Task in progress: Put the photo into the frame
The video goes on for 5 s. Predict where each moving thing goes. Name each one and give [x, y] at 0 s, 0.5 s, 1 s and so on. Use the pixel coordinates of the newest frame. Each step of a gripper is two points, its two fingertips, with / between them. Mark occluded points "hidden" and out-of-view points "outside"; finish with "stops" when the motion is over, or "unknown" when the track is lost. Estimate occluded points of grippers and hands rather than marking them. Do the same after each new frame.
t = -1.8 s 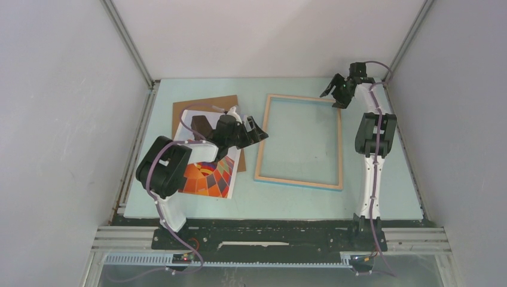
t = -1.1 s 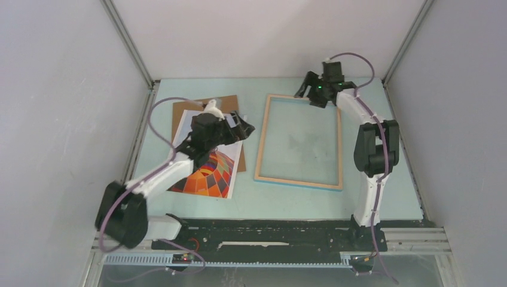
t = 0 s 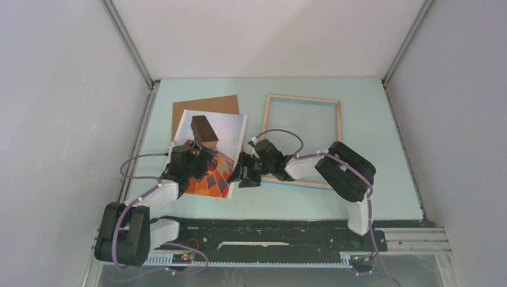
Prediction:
hot air balloon photo: [208, 152] [207, 152] [207, 151] [207, 153] [238, 142] [309, 135] [348, 130] [329, 124] [325, 121] [325, 121] [347, 122]
robot's left gripper: [207, 168]/[215, 152] [209, 166]/[217, 150] [210, 166]/[218, 151] [212, 166]/[220, 153] [213, 159]/[222, 151] [214, 160]/[224, 152] [215, 163]/[225, 155] [216, 165]/[226, 157] stops
robot's right gripper: [228, 180]/[239, 185] [224, 176]/[231, 181] [222, 166]/[225, 169] [230, 165]/[230, 165] [251, 149]/[251, 149] [339, 141]/[339, 141] [339, 141]/[339, 141] [303, 124]/[303, 124] [314, 125]/[314, 125] [333, 126]/[333, 126] [367, 134]/[367, 134]

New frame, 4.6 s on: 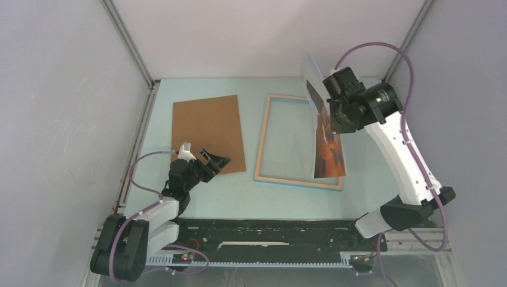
hot air balloon photo: [326, 123] [354, 122] [328, 134] [310, 140] [308, 139] [305, 139] stops
robot's left gripper: [219, 168]/[229, 159] [220, 167]/[229, 159] [220, 168]/[229, 159] [220, 168]/[230, 159] [220, 167]/[229, 158] [220, 167]/[229, 158] [220, 167]/[229, 157] [206, 153]/[218, 142] [158, 167]/[167, 148] [159, 166]/[170, 148] [169, 160]/[177, 144]
robot's right gripper: [340, 130]/[340, 130] [362, 135]/[362, 135] [308, 136]/[308, 136] [281, 146]/[281, 146] [278, 141]/[278, 141] [274, 139]/[284, 141] [267, 134]/[280, 137] [242, 127]/[252, 130] [235, 144]/[246, 145] [236, 149]/[249, 150] [231, 146]/[244, 148]

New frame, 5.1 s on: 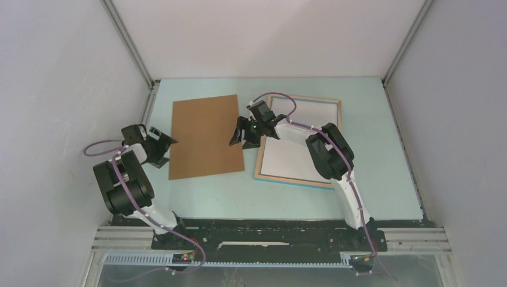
brown backing board: [206, 136] [220, 133] [241, 142] [254, 144] [268, 139] [313, 125] [354, 120] [342, 119] [334, 119] stops
robot's left gripper: [170, 159]/[178, 142] [182, 150]/[191, 135] [202, 153]/[212, 139] [216, 165]/[224, 151] [213, 164]/[224, 153] [210, 151]/[223, 143] [228, 155]/[241, 147] [245, 154]/[258, 146] [250, 151]/[263, 144] stops
robot's right gripper: [230, 144]/[241, 148] [240, 144]/[247, 149] [263, 155]/[271, 161] [269, 162]/[273, 166] [279, 154]/[279, 154] [343, 128]/[343, 128] [361, 145]/[361, 145] [347, 135]/[347, 135] [339, 132]/[339, 132] [340, 129]/[340, 129] [336, 127]/[336, 127]

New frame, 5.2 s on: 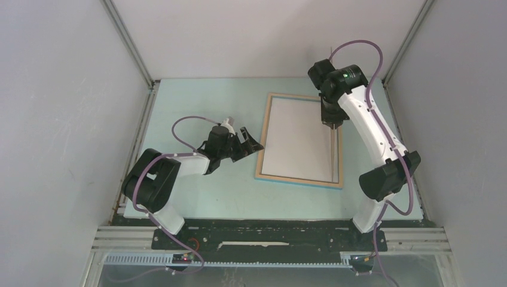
hot air balloon photo: [302, 139] [302, 139] [302, 139] [303, 139] [309, 138] [314, 138] hidden hidden hidden hidden hidden
brown backing board: [332, 118] [332, 118] [331, 119] [331, 119] [334, 120] [330, 125] [321, 133] [316, 137] stops
wooden picture frame: [302, 140] [302, 140] [302, 140] [303, 139] [309, 139] [314, 138] stops
robot's left gripper: [249, 154]/[262, 147] [249, 154]/[263, 147] [249, 154]/[263, 147] [249, 154]/[263, 147] [249, 154]/[263, 147] [249, 152]/[263, 145] [248, 151]/[261, 145] [250, 151]/[263, 146] [267, 145]/[280, 144] [270, 146]/[277, 145] [272, 146]/[276, 145]
robot's right gripper: [336, 126]/[336, 126] [340, 128]/[340, 128] [340, 128]/[340, 128] [331, 127]/[332, 127] [335, 128]/[336, 128] [318, 131]/[331, 129] [289, 132]/[308, 132] [304, 119]/[321, 125] [308, 115]/[320, 124] [284, 132]/[299, 138] [283, 141]/[288, 145]

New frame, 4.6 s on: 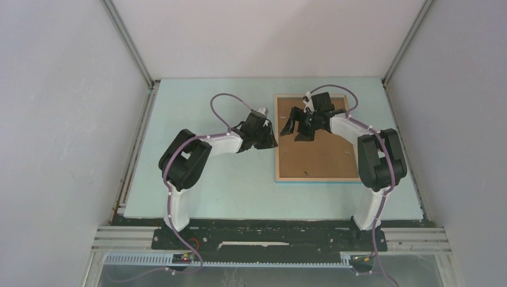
robot's left gripper: [271, 145]/[277, 145] [272, 146]/[276, 146] [269, 148]/[272, 147] [241, 137]/[252, 133] [227, 140]/[237, 133] [228, 138]/[237, 131] stops
robot's right gripper: [282, 134]/[295, 139] [281, 142]/[287, 146] [276, 150]/[281, 154] [277, 144]/[292, 141] [271, 155]/[285, 147] [273, 158]/[285, 149] [273, 160]/[283, 155] [269, 158]/[281, 158] [268, 154]/[282, 158] [272, 151]/[286, 155] [272, 152]/[284, 155]

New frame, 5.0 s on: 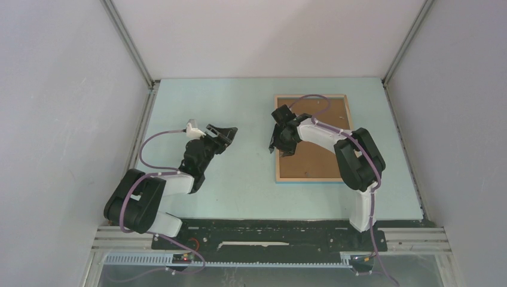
brown backing board: [316, 137] [315, 137] [314, 137] [314, 137] [301, 140] stops
wooden picture frame: [315, 138] [314, 138] [314, 138] [314, 138] [301, 141] stops
robot's left gripper: [228, 135]/[235, 128] [229, 136]/[236, 128] [231, 139]/[239, 131] [239, 134]/[250, 127] [240, 124]/[252, 116] [241, 117]/[252, 108] [251, 124]/[256, 118] [259, 128]/[260, 126] stops
robot's right gripper: [272, 152]/[283, 155] [273, 152]/[278, 154] [270, 139]/[286, 142] [271, 133]/[284, 137] [254, 137]/[264, 140] [278, 101]/[290, 102] [267, 114]/[274, 114] [271, 115]/[275, 117] [267, 119]/[270, 120] [262, 122]/[264, 124] [258, 118]/[262, 122]

